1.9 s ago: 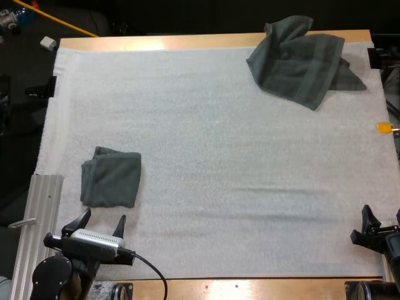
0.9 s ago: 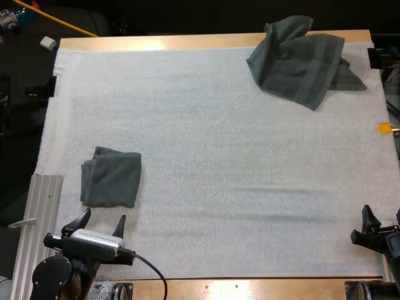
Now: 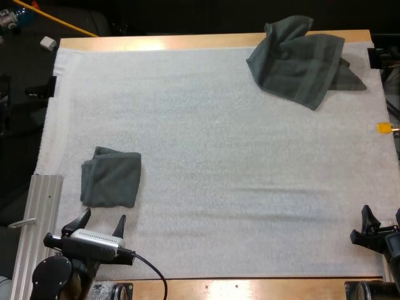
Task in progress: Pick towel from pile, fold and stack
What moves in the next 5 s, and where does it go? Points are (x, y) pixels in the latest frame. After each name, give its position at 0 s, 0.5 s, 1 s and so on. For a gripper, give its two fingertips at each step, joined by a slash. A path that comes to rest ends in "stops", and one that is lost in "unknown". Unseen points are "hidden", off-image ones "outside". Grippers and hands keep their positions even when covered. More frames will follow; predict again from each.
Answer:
robot's left gripper: (90, 214)/(121, 218) (90, 214)/(121, 218) (90, 214)/(121, 218) (90, 214)/(121, 218) (90, 214)/(121, 218) (90, 214)/(121, 218) (90, 214)/(122, 218) (90, 214)/(122, 218) (90, 214)/(122, 218) (93, 213)/(124, 219) (102, 208)/(132, 221)
robot's right gripper: (376, 208)/outside (376, 208)/outside (376, 208)/outside (376, 208)/outside (376, 208)/outside (376, 208)/outside (376, 208)/outside (376, 208)/outside (376, 208)/outside (380, 208)/outside (363, 204)/(399, 192)

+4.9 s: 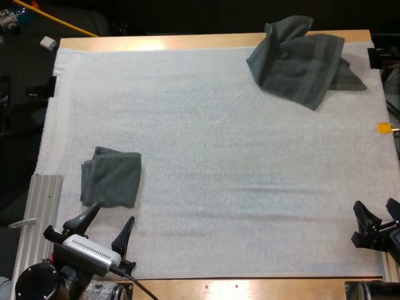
dark gray towel: (296, 62) (296, 62) (296, 62) (296, 62) (296, 62) (296, 62) (296, 61) (293, 57) (283, 70) (267, 119) (251, 167)
robot's left gripper: (99, 210)/(129, 221) (115, 197)/(143, 214) (118, 194)/(145, 211) stops
robot's right gripper: (366, 206)/outside (346, 176)/(378, 159) (339, 118)/(367, 111) (305, 85)/(330, 89) (303, 70)/(326, 77) (301, 68)/(322, 76) (303, 63)/(320, 71) (307, 66)/(308, 66) (316, 20)/(317, 20) (317, 53)/(318, 52) (257, 124)/(258, 123)

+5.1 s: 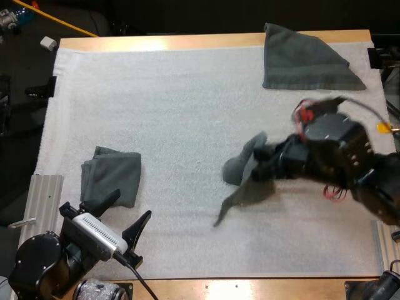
dark gray towel: (248, 176) (253, 183) (257, 189) (257, 189) (257, 189) (257, 189) (256, 189) (256, 184) (258, 174) (263, 175) (258, 192)
robot's left gripper: (119, 196)/(146, 214) (119, 196)/(146, 214) (120, 197)/(147, 214) (120, 197)/(147, 214) (121, 205)/(148, 221) (123, 220)/(148, 235) (124, 223)/(150, 238) (125, 224)/(150, 239) stops
robot's right gripper: (252, 134)/(253, 133) (263, 156)/(264, 155) (279, 123)/(292, 118) (286, 133)/(313, 122) (291, 158)/(317, 147) (264, 187)/(287, 178) (245, 198)/(266, 192) (249, 196)/(254, 195) (255, 175)/(256, 175) (270, 155)/(271, 154) (255, 164)/(256, 163)

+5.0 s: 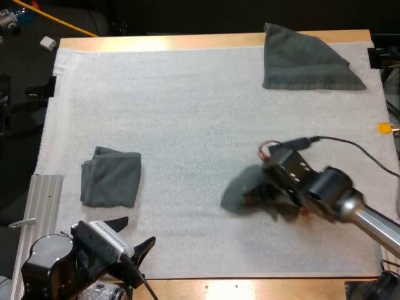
dark gray towel: (258, 192) (248, 168) (247, 164) (246, 165) (245, 164) (245, 162) (258, 159) (264, 158) stops
robot's left gripper: (128, 224)/(152, 239) (128, 224)/(152, 240) (128, 222)/(152, 238) (128, 220)/(152, 237) (128, 222)/(152, 238) (128, 223)/(152, 239) (128, 220)/(153, 237) (129, 215)/(154, 232) (146, 205)/(168, 219) (145, 207)/(167, 222) (146, 210)/(168, 225)
robot's right gripper: (255, 164)/(256, 163) (220, 126)/(235, 120) (232, 145)/(255, 133) (241, 173)/(261, 161) (255, 157)/(256, 156) (277, 120)/(278, 119) (298, 130)/(320, 122) (307, 139)/(333, 129) (315, 168)/(341, 159) (308, 187)/(333, 182) (308, 166)/(327, 164)

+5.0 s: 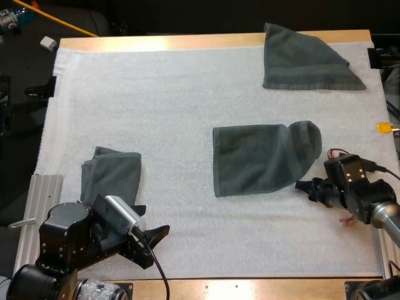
dark gray towel: (264, 158) (264, 158) (264, 158) (265, 159) (270, 162) (272, 166) (274, 169) stops
robot's left gripper: (146, 210)/(168, 225) (147, 211)/(168, 225) (147, 211)/(168, 226) (147, 211)/(169, 226) (156, 205)/(176, 218) (185, 202)/(203, 216) (216, 200)/(234, 215) (228, 187)/(247, 200) (231, 195)/(242, 202) (238, 194)/(240, 195) (237, 186)/(239, 187)
robot's right gripper: (308, 166)/(327, 164) (293, 162)/(307, 162) (286, 153)/(300, 154) (290, 153)/(291, 153) (304, 164)/(305, 164) (311, 171)/(311, 171) (312, 175)/(312, 175) stops

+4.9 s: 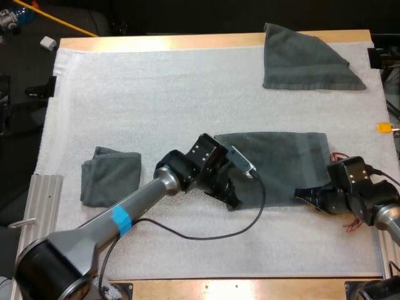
dark gray towel: (274, 169) (274, 169) (274, 169) (274, 170) (274, 171) (271, 190) (267, 210) (262, 223) (252, 212) (249, 201) (249, 191)
robot's left gripper: (239, 187)/(240, 187) (228, 187)/(241, 200) (232, 193)/(245, 206) (233, 197)/(243, 209) (240, 199)/(241, 199) (229, 188)/(229, 188) (209, 184)/(209, 184) (203, 211)/(203, 211) (202, 200)/(202, 200) (202, 155)/(202, 155) (198, 140)/(199, 140)
robot's right gripper: (312, 175)/(312, 175) (312, 175)/(312, 175) (312, 175)/(312, 175) (312, 177)/(313, 176) (312, 177)/(313, 177) (323, 171)/(324, 171) (332, 169)/(333, 169) (328, 206)/(329, 205) (293, 180)/(294, 180) (276, 136)/(277, 136) (281, 117)/(281, 117)

